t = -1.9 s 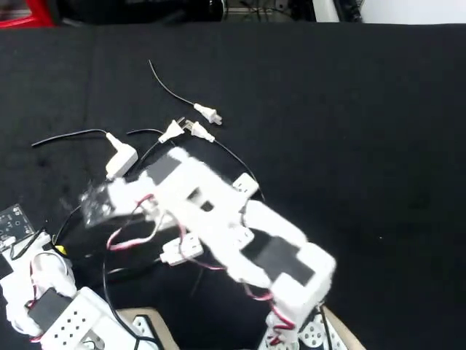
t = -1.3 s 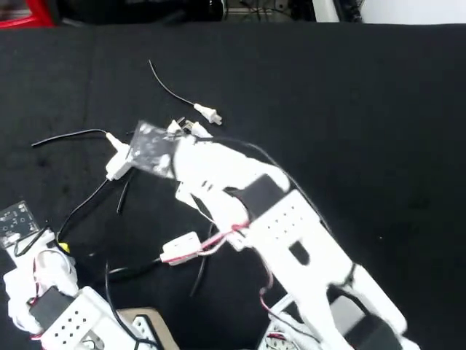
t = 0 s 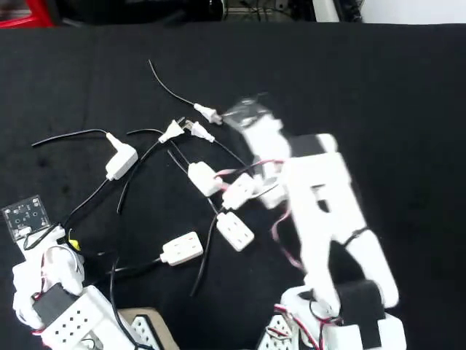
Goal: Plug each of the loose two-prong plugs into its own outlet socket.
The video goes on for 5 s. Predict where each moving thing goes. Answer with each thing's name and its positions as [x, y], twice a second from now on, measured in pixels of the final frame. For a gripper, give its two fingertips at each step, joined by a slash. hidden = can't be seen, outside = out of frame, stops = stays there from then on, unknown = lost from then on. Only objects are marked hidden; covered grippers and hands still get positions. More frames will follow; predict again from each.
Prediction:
white two-prong plug with black cord: hidden hidden [307, 233] [304, 232] [301, 231] [299, 230] [252, 207] [205, 185] [198, 233] [184, 217] [173, 192]
left gripper: [69, 246]/[76, 244] [71, 247]/[78, 245] [71, 247]/[78, 245] [71, 247]/[78, 245] [71, 247]/[78, 245] [71, 247]/[78, 245] [71, 247]/[78, 245] [71, 247]/[78, 245] [71, 247]/[78, 245] [71, 247]/[78, 245] [70, 227]/[85, 222]
right gripper: [254, 170]/[263, 165] [299, 197]/[307, 190] [304, 238]/[307, 226] [301, 237]/[304, 225] [299, 236]/[301, 225] [296, 236]/[299, 224] [248, 215]/[256, 205] [200, 195]/[213, 187] [192, 241]/[205, 232] [177, 223]/[191, 214] [166, 196]/[181, 189]

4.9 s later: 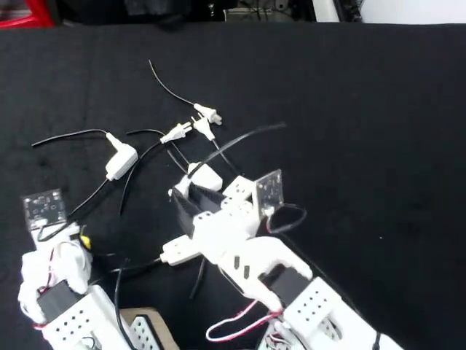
white two-prong plug with black cord: [181, 188] [143, 206] [148, 209] [170, 216] [189, 222] hidden hidden hidden hidden hidden [185, 262]
white outlet socket with black cord: [181, 249] hidden hidden hidden [181, 249] [181, 249] [179, 253] [173, 267] [171, 276] [174, 273] [174, 273]
left gripper: [75, 236]/[85, 235] [49, 190]/[84, 171] [108, 177]/[147, 171] [92, 193]/[116, 188] [80, 211]/[92, 209] [86, 234]/[95, 232] [86, 234]/[95, 232] [86, 234]/[95, 232] [86, 234]/[95, 232] [90, 233]/[98, 230] [98, 233]/[107, 232]
right gripper: [173, 192]/[189, 185] [136, 212]/[149, 202] [141, 214]/[154, 203] [166, 222]/[178, 213] [187, 232]/[197, 224] [188, 247]/[196, 239] [185, 251]/[194, 243] [180, 264]/[188, 256] [178, 271]/[187, 262] [180, 271]/[191, 259] [191, 268]/[212, 247]

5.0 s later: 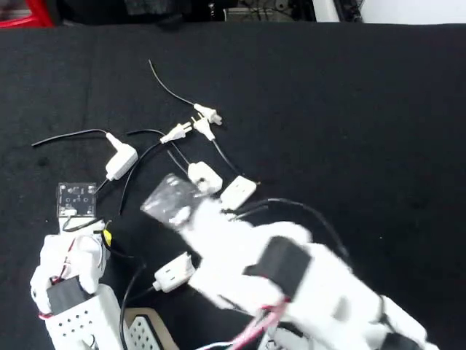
white two-prong plug with black cord: [185, 262] [185, 262] [185, 262] hidden hidden hidden hidden hidden hidden [87, 136] [87, 136]
white outlet socket with black cord: [174, 273] [174, 273] [174, 273] [174, 273] hidden hidden hidden [89, 152] stops
left gripper: [98, 233]/[107, 232] [127, 238]/[137, 244] [156, 255]/[170, 271] [169, 257]/[185, 278] [161, 250]/[176, 266] [142, 225]/[157, 237] [114, 189]/[132, 197] [87, 152]/[107, 157] [78, 147]/[108, 146] [155, 141]/[184, 145] [182, 148]/[210, 154]
right gripper: [191, 268]/[212, 247] [264, 184]/[288, 173] [286, 158]/[312, 152] [294, 149]/[320, 145] [294, 149]/[320, 145] [291, 157]/[316, 152] [286, 169]/[309, 164] [281, 181]/[302, 176] [280, 183]/[301, 178] [319, 181]/[339, 180] [348, 185]/[367, 190]

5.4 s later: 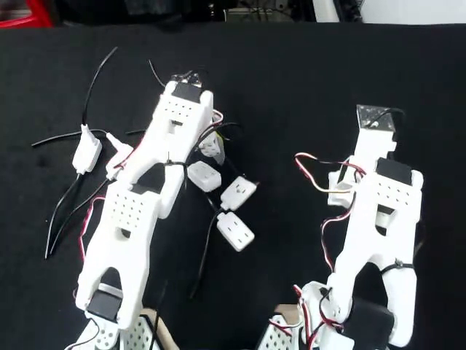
white outlet socket with black cord: [203, 176] [199, 181] [183, 178] [179, 175] hidden [180, 175] [182, 174] [181, 174] [174, 178] [164, 200] [159, 235]
left gripper: [188, 157]/[218, 164] [183, 160]/[199, 165] [179, 155]/[192, 159] [173, 159]/[189, 164] [165, 176]/[183, 184] [164, 179]/[185, 186] [169, 171]/[197, 177] [170, 170]/[198, 176] [166, 172]/[190, 177] [160, 191]/[180, 202] [153, 230]/[171, 248]
right gripper: [347, 189]/[366, 192] [340, 190]/[360, 192] [336, 188]/[356, 190] [331, 187]/[351, 188] [330, 186]/[349, 187] [325, 186]/[345, 187] [324, 187]/[344, 187] [324, 187]/[344, 187] [324, 187]/[344, 187] [323, 187]/[343, 187] [320, 188]/[339, 187]

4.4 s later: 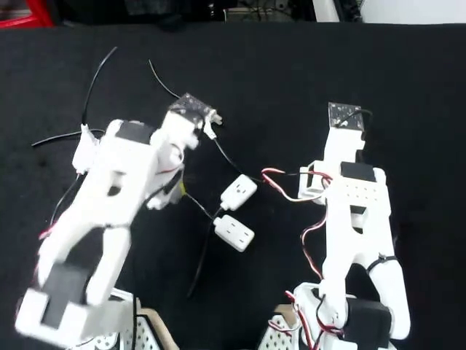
white outlet socket with black cord: [165, 192] [160, 228] [153, 255] [151, 246] [151, 246] hidden [154, 262] [154, 263] [156, 248] [159, 233] [158, 227]
left gripper: [161, 183]/[182, 192] [154, 222]/[173, 239] [143, 251]/[173, 284] [130, 234]/[149, 254] [127, 239]/[136, 249] [134, 251]/[144, 266] [145, 257]/[155, 281] [152, 253]/[163, 281] [156, 237]/[168, 260] [157, 223]/[169, 244] [156, 215]/[168, 235]
right gripper: [324, 187]/[344, 187] [320, 187]/[340, 187] [317, 188]/[337, 187] [308, 182]/[328, 179] [281, 176]/[301, 171] [282, 177]/[302, 171] [284, 178]/[303, 172] [285, 179]/[305, 173] [288, 178]/[308, 172] stops

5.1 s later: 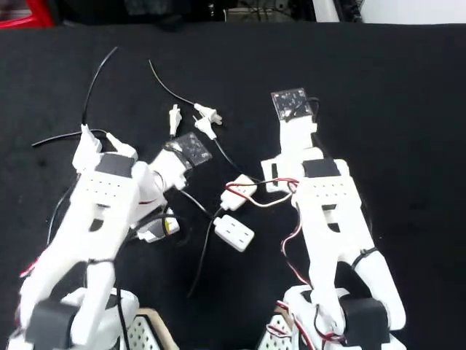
white two-prong plug with black cord: [205, 127] [205, 127] [205, 127] [227, 141] [250, 155] [272, 168] [279, 186] [286, 203] [290, 213] hidden hidden
left gripper: [156, 214]/[168, 233] [138, 218]/[150, 230] [121, 222]/[131, 227] stops
right gripper: [289, 175]/[309, 170] [252, 165]/[270, 157] [216, 155]/[232, 145] [241, 161]/[252, 152] [267, 167]/[273, 159] [293, 173]/[294, 166] [299, 189]/[301, 183] [306, 205]/[308, 199] [307, 215]/[312, 209] [303, 214]/[314, 209] [299, 213]/[315, 209]

